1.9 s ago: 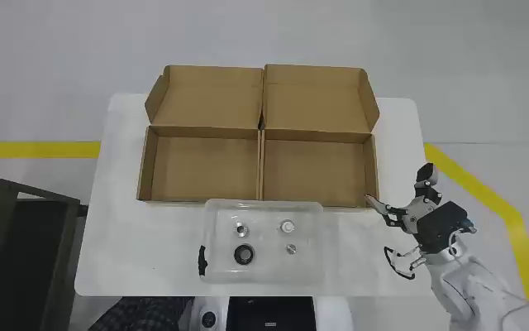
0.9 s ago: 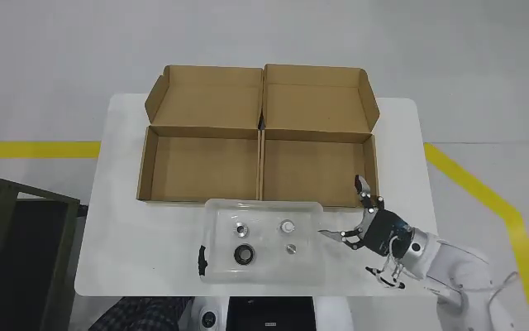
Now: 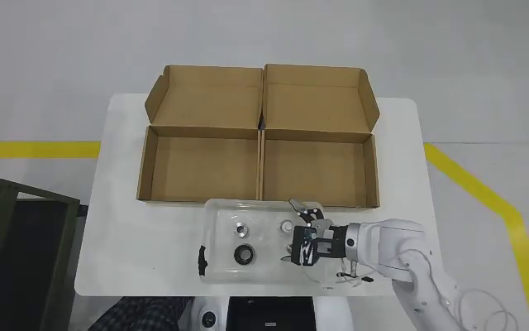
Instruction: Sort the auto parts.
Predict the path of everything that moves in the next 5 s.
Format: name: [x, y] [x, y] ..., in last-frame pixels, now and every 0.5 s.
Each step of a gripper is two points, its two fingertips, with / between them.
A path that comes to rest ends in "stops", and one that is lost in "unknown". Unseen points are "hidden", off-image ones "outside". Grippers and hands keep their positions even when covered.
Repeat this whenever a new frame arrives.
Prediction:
white plastic bottle: [287, 227] [287, 227] [286, 228] [284, 229] [287, 221] [295, 200] [303, 178] [306, 163] [299, 158] [292, 154] [286, 151]
robot's right gripper: [282, 262]/[289, 202] [281, 268]/[285, 209] [280, 256]/[284, 214] [280, 239]/[282, 219] [268, 247]/[269, 227] [262, 221]/[266, 200] [292, 176]/[298, 159] [306, 166]/[312, 151] [292, 163]/[301, 148] [282, 154]/[292, 140] [276, 149]/[285, 136]

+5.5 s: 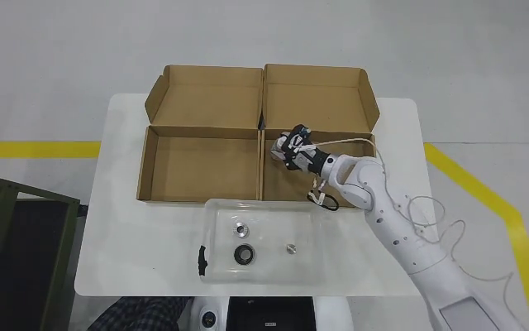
small silver-capped vial: [291, 248] [291, 248] [291, 248] hidden hidden hidden [291, 248] [289, 248] [287, 248] [282, 240] [276, 223]
robot's right gripper: [272, 151]/[280, 139] [269, 161]/[295, 124] [266, 190]/[292, 136] [265, 243]/[281, 181] [277, 267]/[286, 208] [288, 267]/[294, 211] [289, 266]/[291, 221] [287, 261]/[285, 233] [284, 252]/[284, 244] [275, 244]/[276, 235] [269, 228]/[271, 219]

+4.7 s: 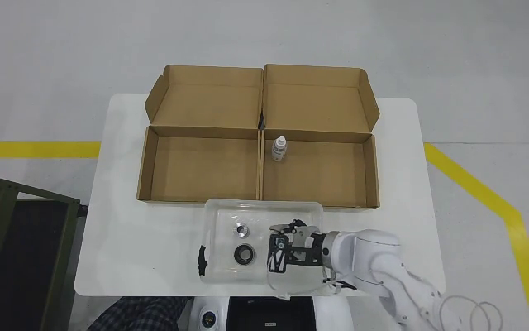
small silver-capped vial: [279, 235] [274, 214] [263, 197] [263, 189] [270, 178] [282, 173] [287, 173] [289, 171] hidden [289, 171] [289, 171]
robot's right gripper: [272, 239]/[273, 230] [268, 218]/[271, 209] [258, 201]/[261, 191] [255, 192]/[258, 182] [262, 185]/[265, 176] [277, 179]/[279, 171] [285, 174]/[286, 167] [281, 178]/[284, 164] [273, 195]/[281, 157] [246, 238]/[248, 197] [233, 245]/[233, 211]

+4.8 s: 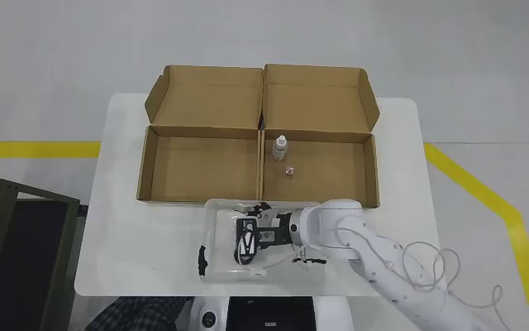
silver metal bushing: hidden hidden hidden hidden hidden hidden [249, 199] [264, 188] [262, 183] [241, 181] [237, 171]
robot's right gripper: [238, 243]/[238, 207] [233, 246]/[232, 212] [238, 243]/[237, 212] [237, 244]/[236, 217] [235, 237]/[234, 224] [224, 238]/[223, 222] [233, 216]/[236, 198] [261, 193]/[266, 173] [256, 192]/[261, 172] [229, 191]/[233, 173] [228, 177]/[233, 162]

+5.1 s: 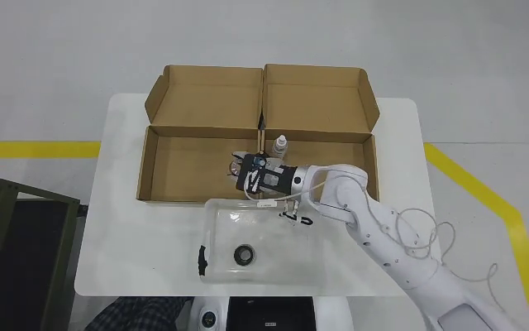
silver metal bushing: [237, 169] hidden hidden hidden hidden [239, 156] stops
robot's right gripper: [229, 173]/[233, 159] [228, 158]/[233, 145] [229, 158]/[234, 146] [229, 159]/[233, 147] [228, 165]/[235, 144] [217, 166]/[225, 141] [219, 214]/[224, 185] [229, 255]/[230, 222] [244, 272]/[242, 230] [247, 272]/[245, 232] [241, 274]/[238, 235]

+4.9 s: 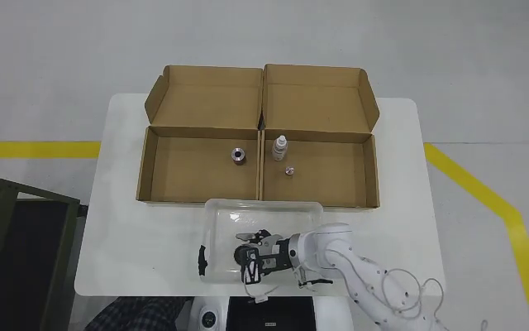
black cylindrical sleeve: [244, 254] [238, 255] [234, 245] [242, 220] [268, 198] [280, 187] [264, 187] [241, 173] [239, 174] [237, 176] [236, 177]
robot's right gripper: [242, 273]/[240, 234] [235, 266]/[234, 244] [229, 258]/[229, 234] [237, 234]/[240, 207] [262, 212]/[269, 183] [273, 201]/[281, 171] [256, 200]/[263, 172] [232, 186]/[239, 162] [227, 179]/[232, 157] [228, 184]/[232, 164] [227, 187]/[231, 168]

